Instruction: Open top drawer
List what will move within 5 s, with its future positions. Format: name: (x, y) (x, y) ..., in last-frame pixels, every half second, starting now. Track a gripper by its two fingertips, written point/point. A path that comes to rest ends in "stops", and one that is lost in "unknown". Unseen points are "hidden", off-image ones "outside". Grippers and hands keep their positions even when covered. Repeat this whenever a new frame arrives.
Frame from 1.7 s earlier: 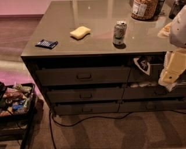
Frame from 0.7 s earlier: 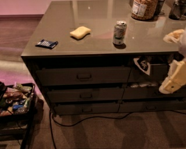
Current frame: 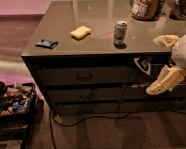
robot gripper: (154, 40)/(147, 92) (149, 41)/(145, 93) (137, 45)/(139, 97) (125, 51)/(132, 102) (122, 54)/(129, 105) (121, 57)/(125, 105) (119, 59)/(121, 105) (119, 61)/(121, 104) (119, 63)/(123, 104) (119, 64)/(121, 103) (118, 63)/(118, 101)

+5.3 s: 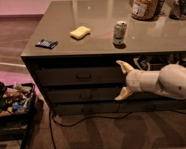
robot gripper: (117, 61)/(116, 99) (115, 62)/(114, 98) (114, 62)/(113, 97) (116, 64)/(114, 97) (115, 65)/(113, 98) (113, 66)/(111, 98) (110, 64)/(109, 96) (107, 63)/(107, 94) (105, 63)/(105, 94) (105, 61)/(105, 91) (106, 61)/(105, 89)

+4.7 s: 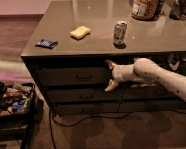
gray drawer with metal handle: (83, 76) (83, 76) (83, 76) (83, 76) (83, 76) (83, 76) (83, 76) (83, 76) (83, 77) (83, 78) (83, 80)
robot gripper: (105, 61)/(105, 90) (106, 60)/(105, 89) (106, 60)/(105, 88) (105, 60)/(105, 88) (103, 63)/(103, 84) (102, 65)/(102, 79) (102, 65)/(101, 76) (102, 66)/(101, 77) (102, 67)/(101, 77) (102, 69)/(102, 79) (101, 72)/(102, 81)

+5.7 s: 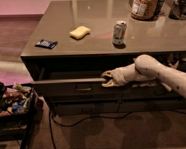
gray drawer with metal handle: (83, 82) (83, 84) (83, 86) (83, 86) (83, 88) (83, 90) (83, 91) stops
robot gripper: (101, 76)/(102, 85) (101, 79)/(102, 88) (101, 83)/(103, 91) (101, 84)/(103, 92) (101, 87)/(104, 95) (102, 91)/(105, 99) (104, 94)/(106, 102) (105, 96)/(107, 102) (106, 98)/(108, 103) (103, 84)/(114, 107) (102, 78)/(116, 107)

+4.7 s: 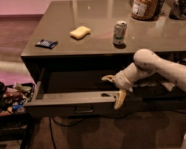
robot gripper: (102, 79)/(116, 108) (102, 77)/(117, 107) (101, 75)/(117, 106) (107, 71)/(121, 107) (115, 69)/(126, 108) (114, 74)/(122, 102) (113, 80)/(117, 97) (114, 86)/(115, 91) (112, 88)/(113, 90) (109, 86)/(109, 88) (105, 85)/(106, 87)

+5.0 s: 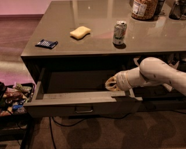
gray drawer with metal handle: (83, 92) (83, 92) (83, 92) (83, 93) (83, 94) (83, 96) (83, 98) (83, 98) (83, 98) (83, 98) (83, 99)
robot gripper: (105, 85)/(106, 87) (105, 86)/(106, 88) (107, 89)/(108, 91) (109, 92)/(110, 94) (111, 95)/(112, 97) (117, 100)/(117, 102) (122, 108)/(123, 111) (121, 106)/(122, 108) (119, 100)/(120, 102) (117, 102)/(119, 104) (118, 104)/(120, 106)

